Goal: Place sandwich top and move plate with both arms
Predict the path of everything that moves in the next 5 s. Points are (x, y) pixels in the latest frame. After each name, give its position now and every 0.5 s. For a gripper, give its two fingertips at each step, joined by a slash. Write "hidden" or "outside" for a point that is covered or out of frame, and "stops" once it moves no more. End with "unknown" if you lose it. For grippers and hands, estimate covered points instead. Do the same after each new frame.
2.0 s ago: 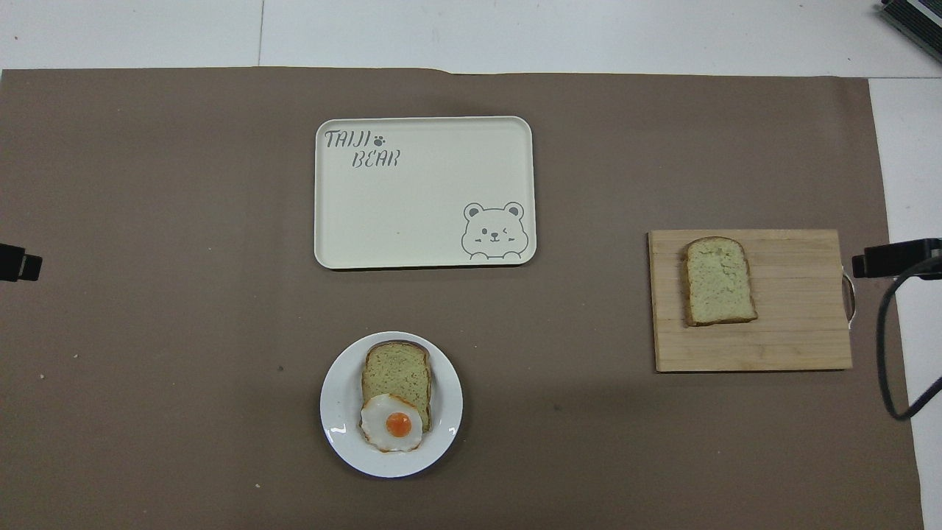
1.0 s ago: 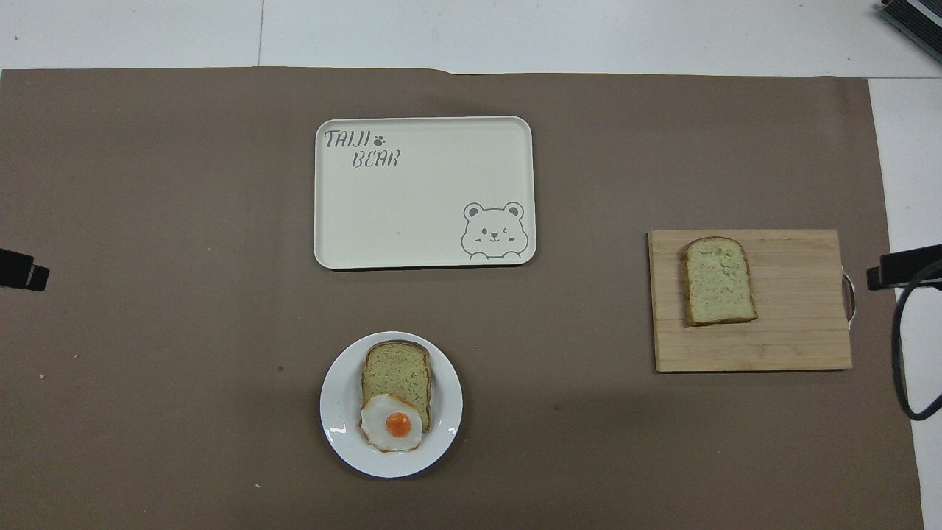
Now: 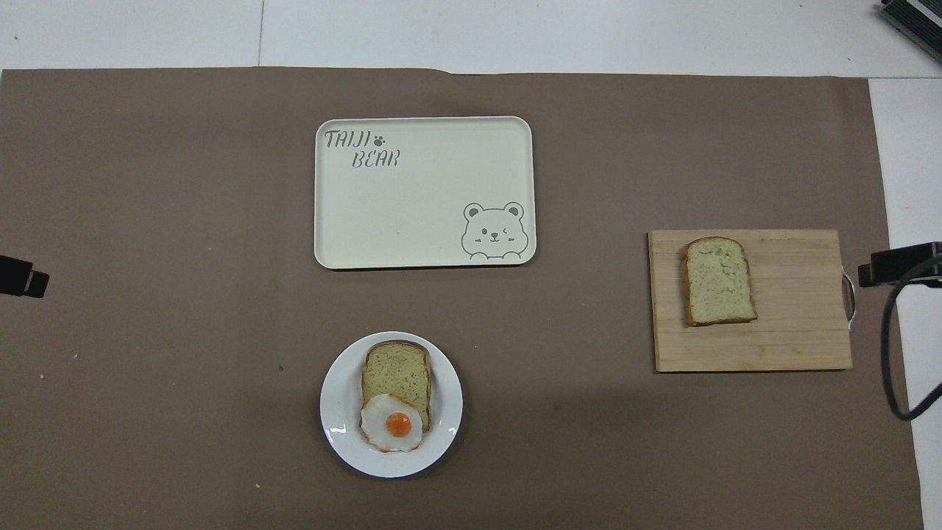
robot's left gripper: (36, 285)/outside (39, 297)/outside (40, 304)/outside (43, 311)/outside (44, 316)/outside stops
robot's right gripper: outside/(866, 276) outside/(866, 268) outside/(863, 272) outside/(865, 273) outside/(866, 273) (891, 264)/(818, 265) (818, 246)/(759, 246) (782, 244)/(732, 239) (762, 263)/(719, 259) (740, 262)/(727, 260) (733, 264)/(727, 264)

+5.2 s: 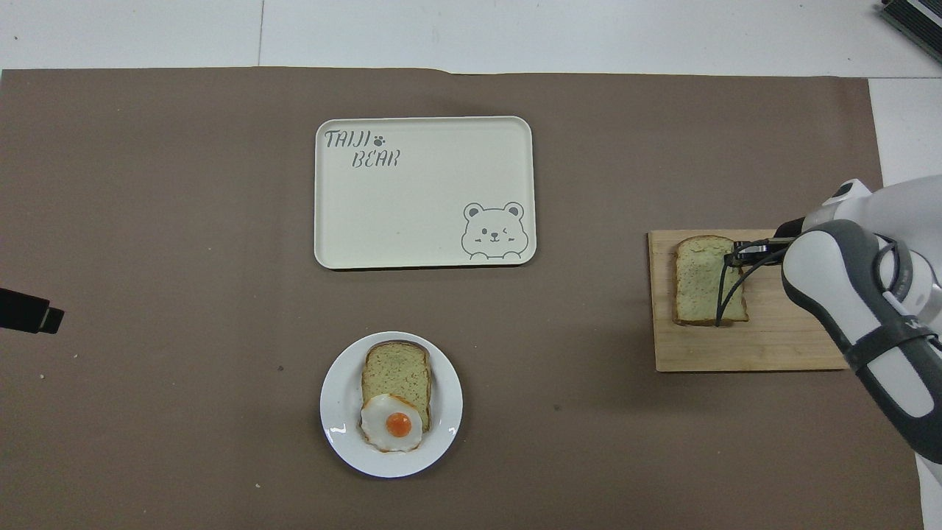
bread slice: (709, 280) (727, 283) (719, 310) (647, 327) (574, 333) (496, 341) (435, 357) (395, 375) (379, 379) (385, 374) (389, 372)
robot's left gripper: (50, 321)/outside (50, 321)/outside (50, 321)/outside (51, 321)/outside (52, 321)/outside (52, 321)/outside (52, 321)/outside (52, 321)/outside (51, 306)/outside (40, 295)/outside (40, 295)/outside
robot's right gripper: (732, 261)/(727, 261) (753, 261)/(747, 261) (749, 285)/(744, 285) (667, 303)/(661, 303) (610, 309)/(603, 308) (522, 316)/(515, 315) (453, 338)/(446, 338) (413, 356)/(406, 356) (403, 357)/(396, 357) (410, 354)/(404, 354) (429, 344)/(400, 343)

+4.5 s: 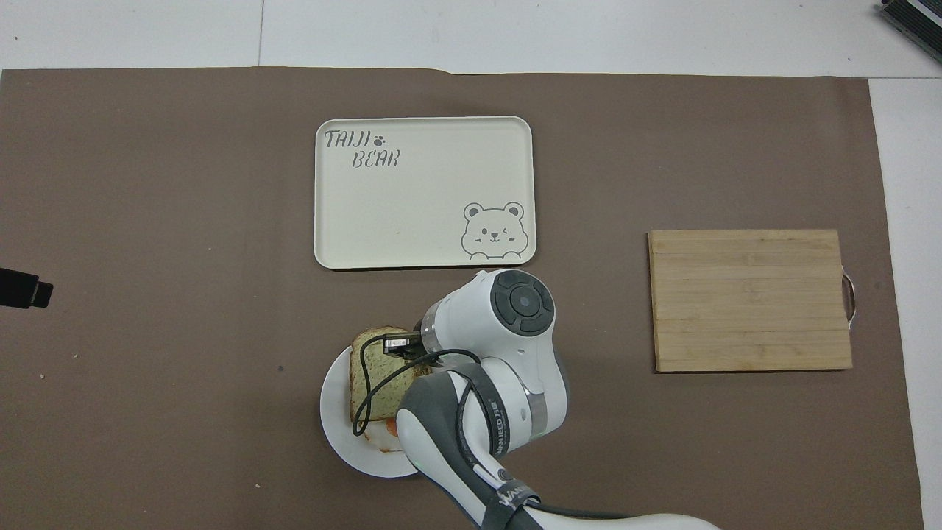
bread slice: (386, 374) (390, 372) (393, 370) (393, 370) (393, 370) (393, 370) (393, 370) (393, 370) (393, 370) (400, 389) (403, 396)
robot's left gripper: (40, 294)/outside (40, 295)/outside (40, 297)/outside (59, 297)/outside (179, 292)/(133, 289) (252, 331)/(224, 325) (291, 383)/(273, 373) (308, 388)/(297, 379) (326, 390)/(317, 383) (347, 401)/(344, 399) (351, 402)/(350, 402)
robot's right gripper: (411, 353)/(405, 353) (433, 341)/(400, 340) (479, 307)/(425, 308) (580, 267)/(522, 269) (678, 249)/(618, 250) (774, 241)/(707, 237) (855, 250)/(784, 238) (915, 260)/(837, 245) outside/(866, 262) outside/(864, 266) outside/(863, 277)

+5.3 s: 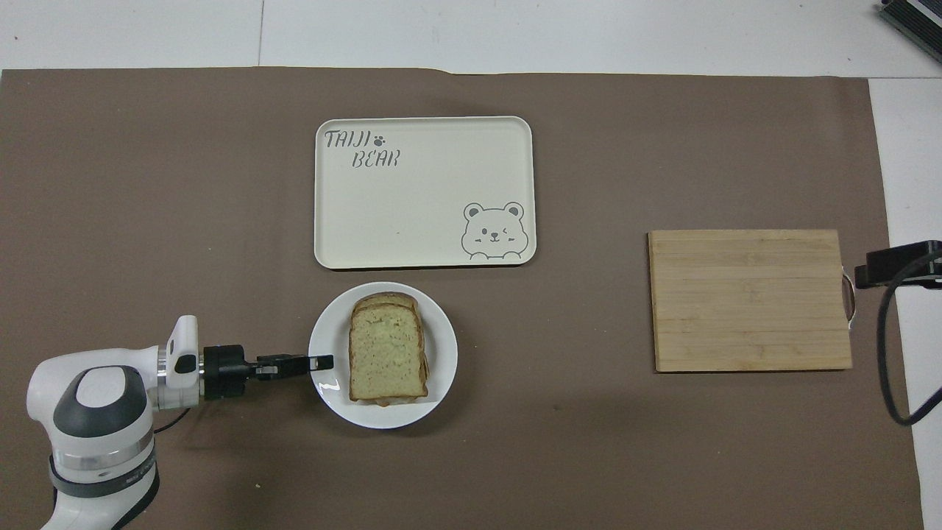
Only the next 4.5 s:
bread slice: (387, 352) (392, 230) (430, 175) (431, 162) stops
white round plate: (383, 355) (386, 237) (424, 182) (425, 169) stops
bread slice: (389, 339) (391, 221) (427, 167) (428, 156) stops
fried egg: (386, 377) (397, 259) (434, 201) (434, 189) stops
robot's left gripper: (330, 356)/(330, 356) (335, 252)/(335, 253) (380, 192)/(379, 193) (378, 181)/(368, 188) (312, 169)/(271, 176) (163, 185)/(96, 172) (17, 225)/outside outside outside outside
robot's right gripper: outside/(863, 277) outside/(864, 279) outside/(872, 294) outside/(893, 302) outside/(895, 304) outside/(896, 297) outside/(891, 277) stops

